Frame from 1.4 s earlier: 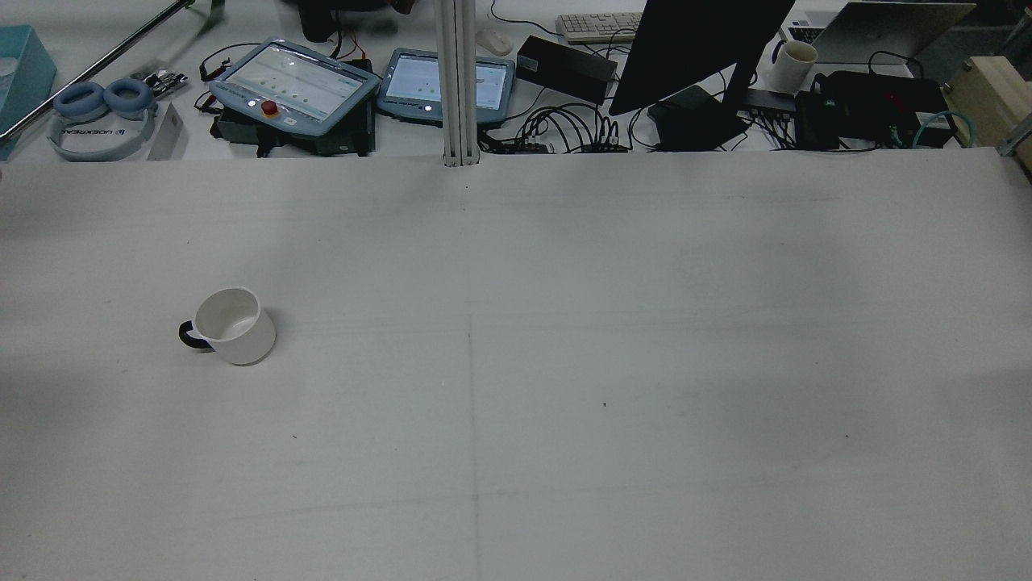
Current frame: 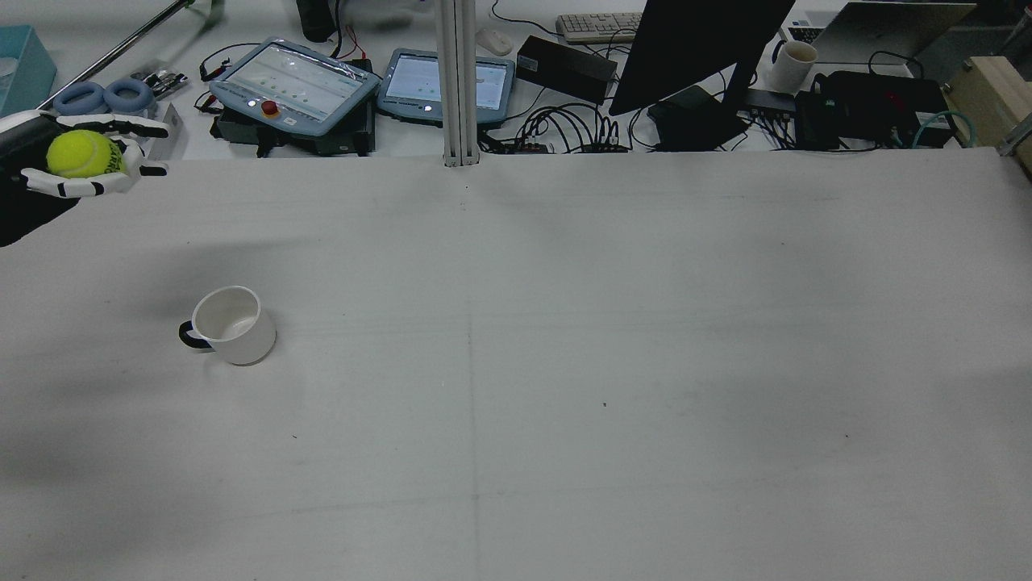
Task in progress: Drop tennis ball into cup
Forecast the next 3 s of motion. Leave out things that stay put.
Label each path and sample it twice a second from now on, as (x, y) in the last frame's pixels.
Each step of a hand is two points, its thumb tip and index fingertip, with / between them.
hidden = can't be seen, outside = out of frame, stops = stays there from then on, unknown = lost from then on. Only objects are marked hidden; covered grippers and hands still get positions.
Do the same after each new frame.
yellow tennis ball: (84, 157) (124, 194) (167, 236) (228, 310) (232, 306) (231, 328) (231, 328)
robot hand: (129, 179)/(166, 171) (168, 219)/(200, 203) (204, 256)/(232, 230) (208, 254)/(242, 203) (188, 239)/(219, 166) (106, 160)/(163, 95) outside

